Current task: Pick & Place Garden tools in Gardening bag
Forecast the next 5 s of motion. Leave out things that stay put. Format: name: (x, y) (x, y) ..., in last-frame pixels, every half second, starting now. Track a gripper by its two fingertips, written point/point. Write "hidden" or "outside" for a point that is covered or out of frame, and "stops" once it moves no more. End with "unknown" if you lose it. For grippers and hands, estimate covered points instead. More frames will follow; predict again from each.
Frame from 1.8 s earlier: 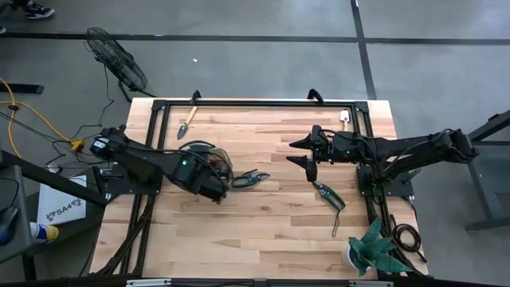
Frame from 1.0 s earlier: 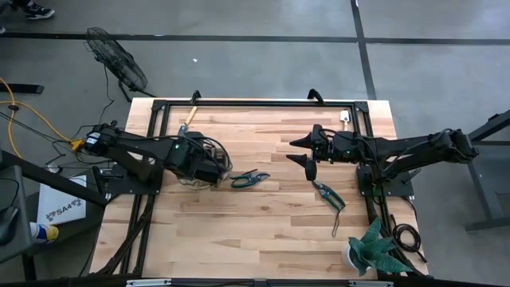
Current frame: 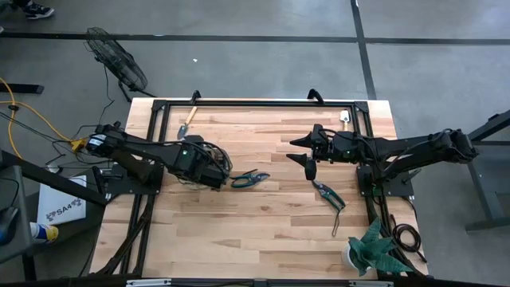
robot's left gripper: (202, 155)/(205, 155) (202, 156)/(205, 156) (204, 158)/(208, 159) (208, 161)/(211, 162) (209, 165)/(212, 167) (203, 164)/(209, 166) (200, 163)/(213, 167) (195, 152)/(209, 156) (195, 145)/(208, 149) (189, 128)/(203, 134) (188, 122)/(200, 132)
robot's right gripper: (286, 154)/(289, 143) (286, 154)/(289, 143) (286, 154)/(289, 143) (286, 154)/(289, 143) (286, 154)/(289, 143) (286, 154)/(289, 143) (286, 154)/(289, 143) (286, 158)/(288, 146) (295, 167)/(299, 158) (305, 177)/(313, 172) (298, 193)/(309, 191)

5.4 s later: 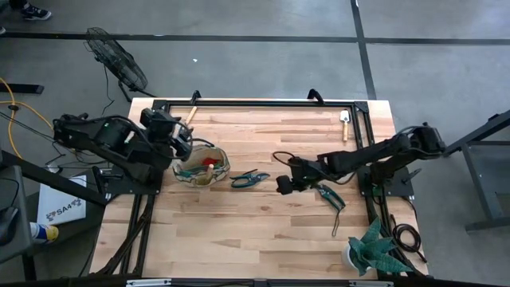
teal-handled garden scissors: (249, 179) (249, 179) (249, 179) (249, 179) (249, 179) (249, 179) (250, 179) (255, 175) (265, 170) (266, 163) (262, 155)
robot's left gripper: (182, 118)/(193, 129) (183, 121)/(194, 131) (180, 120)/(192, 128) (176, 119)/(188, 126) (175, 119)/(187, 126) (175, 119)/(186, 127) (175, 120)/(187, 127) (175, 120)/(187, 127) (176, 121)/(188, 129) (190, 122)/(200, 132) (215, 124)/(223, 138)
robot's right gripper: (276, 190)/(284, 189) (257, 172)/(262, 163) (257, 170)/(256, 159) (255, 173)/(253, 162) (256, 173)/(254, 165) (257, 173)/(256, 169) (261, 172)/(261, 172) (259, 166)/(259, 166) (259, 152)/(259, 152) (261, 141)/(261, 141) (260, 135)/(260, 135)

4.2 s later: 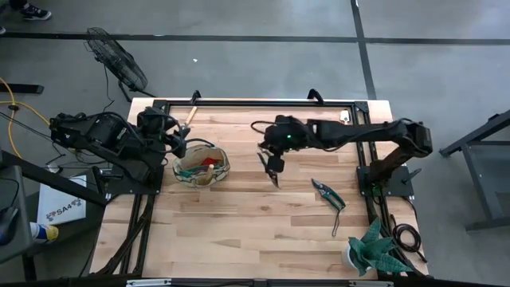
teal-handled garden scissors: (269, 168) (265, 160) (260, 151) (255, 143) (255, 144) (255, 146) (255, 147) (256, 147) (255, 149) (249, 142) (226, 138)
robot's left gripper: (179, 121)/(190, 129) (200, 124)/(209, 135) (226, 123)/(234, 137) (251, 118)/(257, 133) (260, 121)/(265, 136) (256, 119)/(262, 135) (257, 122)/(260, 131) (259, 125)/(261, 131) (259, 128)/(259, 128) (254, 126)/(254, 126) (227, 117)/(227, 117)
robot's right gripper: (260, 146)/(260, 146) (262, 141)/(262, 141) (260, 129)/(260, 129) (260, 126)/(260, 126) (259, 126)/(259, 126) (260, 125)/(260, 125) (259, 125)/(259, 125) (259, 124)/(259, 124) (259, 126)/(259, 125) (258, 128)/(259, 123) (266, 129)/(268, 121)

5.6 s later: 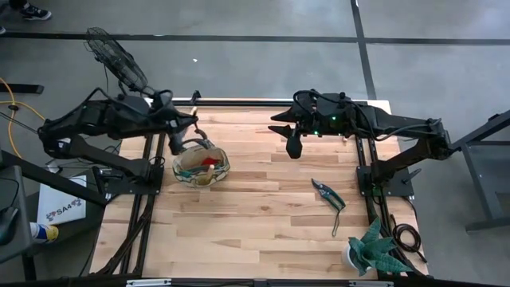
teal-handled garden scissors: (202, 140) (186, 142) (164, 147) (169, 155) (166, 157) (151, 156) (163, 167) (166, 170) (153, 158) (159, 159) (163, 165)
robot's left gripper: (199, 117)/(199, 118) (179, 118)/(179, 118) (160, 125)/(160, 125) (158, 133)/(158, 133) (159, 135)/(159, 135) (145, 140)/(145, 140) (154, 149)/(154, 149) (158, 150)/(158, 150) (151, 141)/(151, 141) (154, 140)/(154, 140) (160, 147)/(160, 147)

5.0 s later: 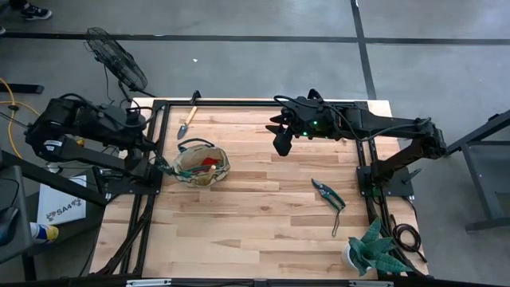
teal-handled garden scissors: (163, 165) (165, 165) (166, 165) (168, 167) (170, 169) (171, 168) (172, 165) stops
robot's left gripper: (160, 147)/(160, 147) (162, 145)/(162, 145) (166, 147)/(166, 147) (170, 150)/(170, 150) (169, 154)/(169, 154) (171, 146)/(171, 146) (171, 140)/(171, 140) (183, 143)/(183, 143) (175, 143)/(175, 143) (175, 150)/(175, 150) (178, 150)/(179, 151)

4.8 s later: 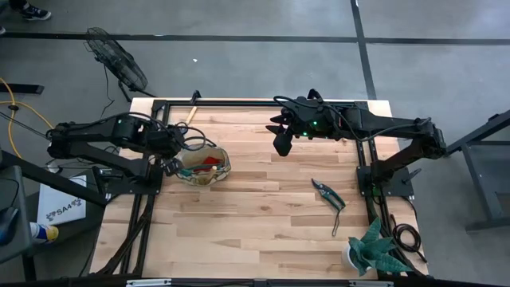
robot's left gripper: (178, 150)/(178, 150) (178, 145)/(181, 152) (178, 137)/(183, 149) (183, 134)/(189, 145) (185, 130)/(191, 141) stops
robot's right gripper: (266, 127)/(270, 121) (267, 127)/(271, 121) (267, 128)/(271, 122) (283, 151)/(287, 146) (303, 173)/(309, 170) (318, 197)/(325, 195) (328, 201)/(335, 199) (330, 203)/(336, 200) (327, 202)/(333, 200) stops

